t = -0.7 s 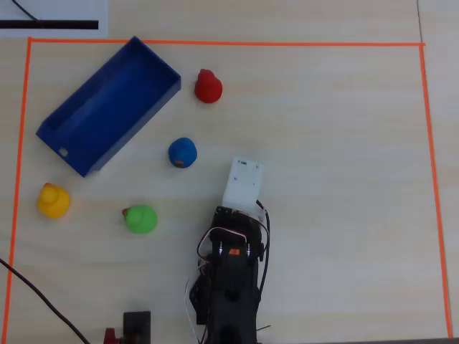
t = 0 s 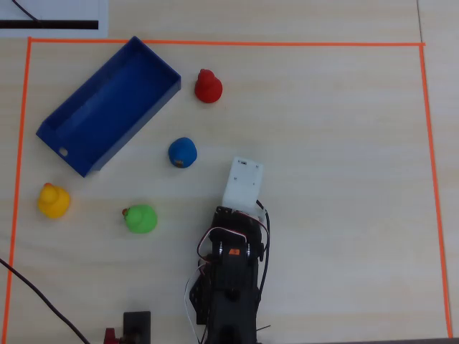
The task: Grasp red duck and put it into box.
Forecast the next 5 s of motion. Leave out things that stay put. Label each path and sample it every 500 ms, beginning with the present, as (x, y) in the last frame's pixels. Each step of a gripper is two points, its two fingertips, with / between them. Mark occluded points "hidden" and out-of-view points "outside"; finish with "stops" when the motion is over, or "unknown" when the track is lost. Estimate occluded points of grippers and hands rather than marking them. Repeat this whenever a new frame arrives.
gripper: (234, 214)/(234, 214) (234, 214)/(234, 214) (234, 214)/(234, 214) (234, 214)/(234, 214) (241, 190)/(228, 186) (241, 86)/(210, 73) (214, 91)/(185, 81) (217, 83)/(189, 74) (225, 81)/(197, 71) (219, 84)/(193, 74) (218, 85)/(213, 83)

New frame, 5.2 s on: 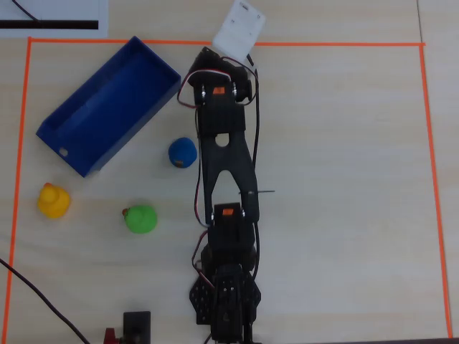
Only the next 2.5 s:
red duck: hidden hidden (107, 97) (99, 113) stops
gripper: (211, 66)/(206, 63) (127, 77)/(122, 75) (149, 94)/(119, 83) (212, 107)/(212, 107) (223, 196)/(223, 196) (227, 213)/(227, 213)

